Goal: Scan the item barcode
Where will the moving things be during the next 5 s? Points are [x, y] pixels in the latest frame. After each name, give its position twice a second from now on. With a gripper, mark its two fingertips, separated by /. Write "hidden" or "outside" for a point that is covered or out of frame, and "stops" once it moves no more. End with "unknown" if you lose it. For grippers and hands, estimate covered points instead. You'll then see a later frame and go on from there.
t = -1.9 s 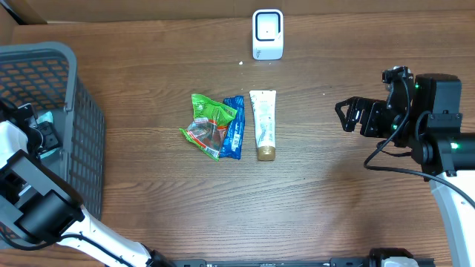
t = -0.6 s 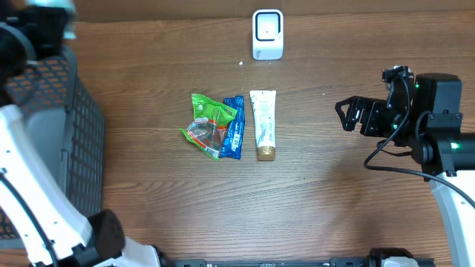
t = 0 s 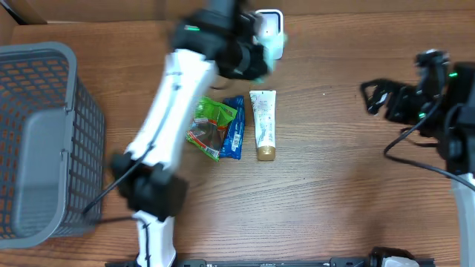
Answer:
teal packet: [270, 55] [314, 122] [316, 133] stops
gray plastic basket: [46, 145] [46, 145] [46, 145] [46, 145] [46, 145] [46, 145] [46, 145] [46, 145] [46, 145] [40, 147] [34, 149]
robot's left gripper: [258, 68]/[259, 68] [309, 132]/[310, 132] [298, 127]/[326, 130] [233, 42]/[268, 41] [159, 38]/[213, 41] [170, 109]/[212, 106] [146, 145]/[184, 134] [113, 165]/[152, 151] [106, 163]/[136, 158] [83, 172]/[113, 162] [111, 146]/[138, 143]
robot's right gripper: [360, 88]/[396, 95] [396, 79]/[431, 97] [397, 79]/[431, 98] [378, 91]/[400, 105] [339, 108]/[345, 111] [330, 109]/[335, 111] [330, 108]/[336, 110] stops

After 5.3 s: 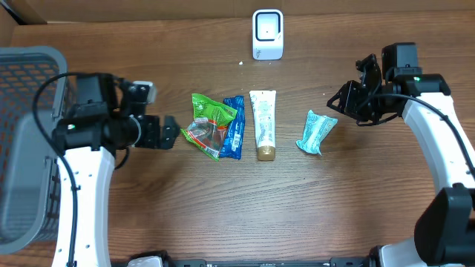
teal packet: [316, 133] [316, 133] [317, 133] [324, 133] [332, 138] [332, 138] [331, 137] [329, 135] [325, 142] [325, 142] [322, 136]
robot's right gripper: [328, 105]/[337, 109] [318, 123]/[318, 123] [314, 140]/[314, 141] [307, 136]/[330, 141] [313, 119]/[341, 126] [331, 112]/[359, 111] [330, 127]/[349, 123] [332, 123]/[349, 128] [329, 125]/[356, 135] [326, 136]/[348, 134] [323, 139]/[334, 138]

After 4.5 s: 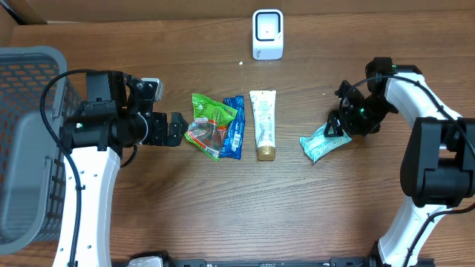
teal packet: [325, 142] [322, 136] [320, 131] [318, 106] [308, 74] [289, 64] [273, 43] [270, 26] [274, 20] [277, 14] [278, 13]
robot's right gripper: [326, 136]/[348, 134] [323, 139]/[334, 138] [324, 141]/[325, 142] [336, 100]/[337, 100] [326, 69]/[326, 69] [293, 64]/[294, 64] [292, 33]/[292, 33] outside [279, 7]/[279, 6] [283, 3]/[283, 3] [282, 11]/[282, 11]

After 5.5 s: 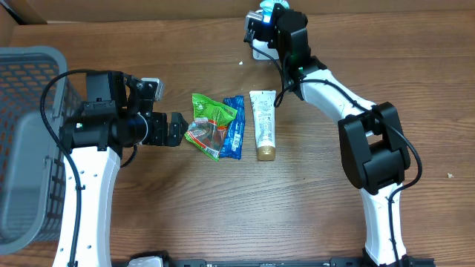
teal packet: [274, 10] [273, 10] hidden [271, 82] [372, 88] [399, 119] stops
white tube with gold cap: [263, 125] [263, 125] [263, 125] [263, 125] [263, 125] [263, 125] [263, 125] [263, 125] [263, 125] [286, 132] [309, 139]
robot's right gripper: [279, 10]/[279, 10] [277, 10]/[277, 10] [268, 37]/[268, 36] [290, 78]/[291, 77] [390, 89]/[390, 89] [395, 105]/[417, 124] [332, 85]/[356, 96] [247, 103]/[267, 99] [238, 116]/[258, 118] [273, 115]/[300, 126] [317, 106]/[349, 115]

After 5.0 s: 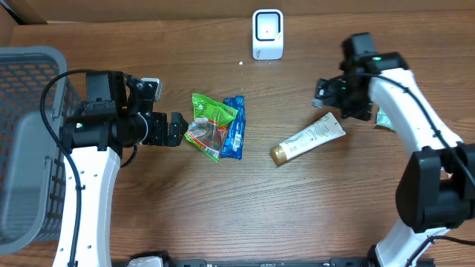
white tube with gold cap: [309, 139] [309, 139] [309, 139] [303, 124] [301, 119] [301, 119] [302, 121] [302, 125] [303, 94] [295, 72] [296, 59]
robot's right gripper: [317, 106]/[349, 115] [306, 141]/[328, 145] [283, 166]/[302, 168] [260, 110]/[284, 105] [295, 99]/[323, 94] [297, 110]/[316, 104] [296, 114]/[305, 111] [297, 119]/[300, 119] [302, 88]/[304, 88] [289, 63]/[291, 63] [295, 39]/[297, 39]

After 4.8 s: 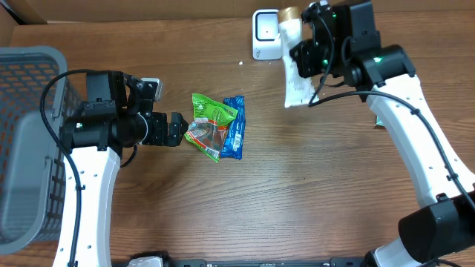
white tube with gold cap: [296, 59] hidden [290, 13] [288, 16] [287, 18] [286, 21] [285, 22] [292, 29] [328, 58] [364, 87] [375, 101]
robot's right gripper: [294, 52]/[296, 51] [284, 33]/[286, 32] [287, 13]/[288, 12] [283, 17]/[283, 16] [282, 16]/[283, 15] [285, 21]/[286, 19] [289, 20]/[289, 19] [280, 31]/[280, 30] [328, 41]/[329, 41] [379, 81]/[380, 81] [391, 90]/[392, 91]

